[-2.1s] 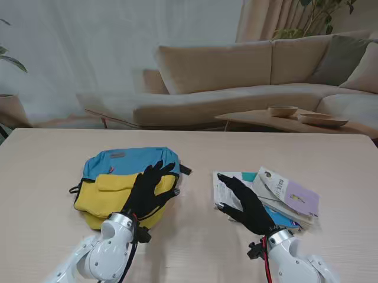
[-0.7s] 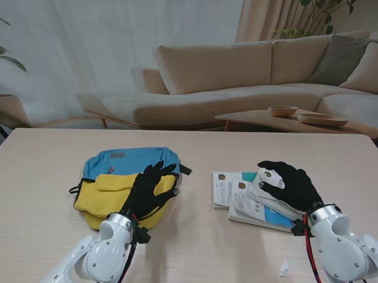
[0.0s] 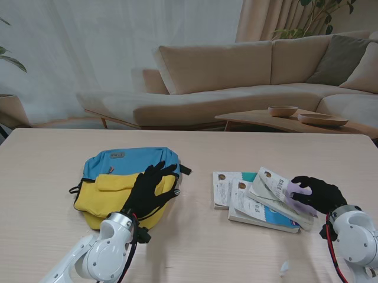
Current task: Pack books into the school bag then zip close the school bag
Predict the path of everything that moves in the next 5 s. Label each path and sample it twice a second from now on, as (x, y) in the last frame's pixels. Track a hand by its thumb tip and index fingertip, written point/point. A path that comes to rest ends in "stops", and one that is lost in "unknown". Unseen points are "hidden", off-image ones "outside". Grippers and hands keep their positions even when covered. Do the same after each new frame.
purple and white book: (284, 196) (284, 197) (283, 198) (283, 198) (283, 198) (282, 199) (282, 196) (277, 186) (248, 176) (213, 185) (200, 190)
left robot hand: (179, 192)/(177, 166) (179, 192)/(177, 166) (180, 191)/(178, 166) (180, 191)/(177, 165) (179, 191)/(177, 165) (179, 192)/(176, 165) (178, 191)/(176, 164) (178, 190)/(176, 164) (180, 188)/(178, 161) (183, 190)/(182, 160) (184, 192)/(181, 172)
right robot hand: (291, 195)/(292, 181) (292, 204)/(291, 179) (290, 204)/(289, 177) (291, 202)/(290, 177) (294, 200)/(293, 178) (298, 198)/(295, 179) (297, 190)/(295, 175) (295, 180)/(290, 166) (265, 170)/(259, 156) (230, 177)/(224, 163) (217, 181)/(211, 167)

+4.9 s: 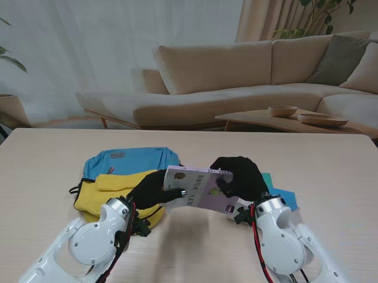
purple and white book: (201, 190) (193, 189) (180, 182) (177, 170) (191, 162) (196, 164) (201, 165) (207, 164) (213, 162) stops
left robot hand: (185, 193)/(182, 172) (179, 190)/(177, 168) (164, 182)/(162, 160) (159, 171)/(154, 150) (171, 162)/(162, 141) (175, 164)/(166, 144) (170, 172)/(164, 152) (152, 191)/(151, 169) (135, 210)/(139, 185) (126, 213)/(131, 192) (118, 212)/(122, 198)
right robot hand: (217, 182)/(211, 167) (215, 179)/(209, 162) (222, 175)/(222, 146) (218, 183)/(223, 154) (210, 181)/(221, 159) (211, 179)/(223, 163) (215, 176)/(227, 164) (222, 172)/(234, 162) (230, 168)/(241, 160) (232, 168)/(243, 160) (233, 169)/(244, 161)

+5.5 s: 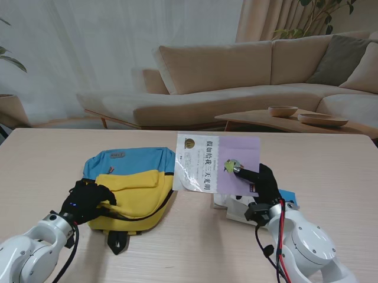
blue and yellow school bag: (129, 189) (130, 191) (131, 194) (133, 197) (135, 199) (137, 202) (138, 204) stops
purple and white book: (217, 165) (214, 178) (210, 195) (199, 214) (180, 210) (161, 207) (145, 203) (140, 200) stops
left robot hand: (111, 212)/(115, 203) (112, 197)/(117, 190) (117, 182)/(121, 174) (120, 175)/(123, 166) (125, 177)/(127, 168) (130, 180)/(131, 170) (134, 182)/(134, 171) stops
right robot hand: (234, 170)/(245, 162) (231, 180)/(240, 172) (226, 195)/(234, 186) (213, 211)/(221, 201) (192, 207)/(200, 197) (171, 202)/(178, 193) (154, 199)/(160, 190) (148, 198)/(155, 188) stops

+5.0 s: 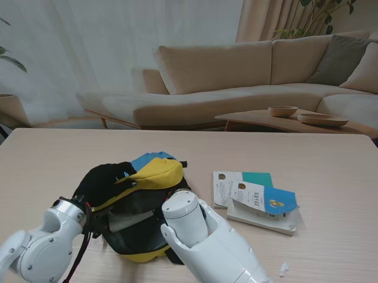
left robot hand: (136, 183)/(135, 173) (136, 181)/(135, 171) (135, 179)/(135, 169) (146, 196)/(146, 186) (157, 218)/(157, 209) (160, 217)/(161, 199) (161, 201)/(163, 181) (166, 195)/(169, 176) stops
right robot hand: (148, 198)/(154, 186) (155, 200)/(159, 186) (162, 202)/(165, 186) (195, 202)/(194, 185) (206, 193)/(206, 174) (220, 185)/(220, 167) (244, 179)/(244, 162) (267, 187)/(266, 169) (278, 200)/(273, 179) (278, 209)/(271, 183) (279, 206)/(273, 184)

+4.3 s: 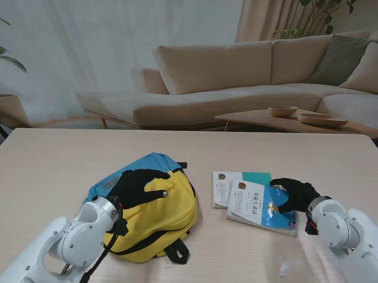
blue and white book: (262, 208) (263, 207) (262, 206) (266, 202) (268, 193) (242, 188) (216, 183) (200, 182) (192, 180) (191, 176) (193, 170)
left robot hand: (167, 193)/(169, 176) (167, 194)/(168, 176) (166, 194)/(168, 177) (166, 195)/(168, 178) (166, 196)/(168, 178) (172, 193)/(173, 170) (178, 190)/(177, 162) (179, 187)/(176, 164) (175, 182)/(170, 163) (174, 178)/(167, 159) (176, 173)/(167, 154)
right robot hand: (278, 209)/(270, 183) (279, 208)/(271, 183) (279, 202)/(276, 186) (284, 194)/(279, 180) (290, 184)/(282, 170) (264, 179)/(258, 165) (239, 174)/(233, 160) (222, 173)/(218, 159) (213, 171)/(209, 158) (211, 171)/(211, 157) (211, 172)/(218, 157)

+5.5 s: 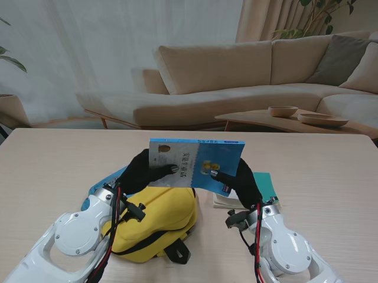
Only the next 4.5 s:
blue and white book: (195, 165) (198, 168) (199, 164) (211, 157) (221, 152) (222, 152) (223, 154) (218, 168) (205, 193) (188, 213)
left robot hand: (178, 169)/(167, 149) (180, 171)/(169, 151) (172, 171)/(167, 146) (164, 198)/(164, 173) (158, 225)/(162, 201) (157, 232)/(162, 213) (152, 220)/(157, 208) (144, 198)/(148, 188) (136, 183)/(139, 172) (132, 174)/(135, 163)
right robot hand: (211, 173)/(224, 157) (211, 174)/(225, 161) (213, 170)/(227, 159) (225, 164)/(238, 155) (234, 159)/(247, 152) (235, 160)/(247, 152) (236, 161)/(248, 154) (233, 171)/(244, 163) (221, 192)/(229, 180) (203, 209)/(211, 196)

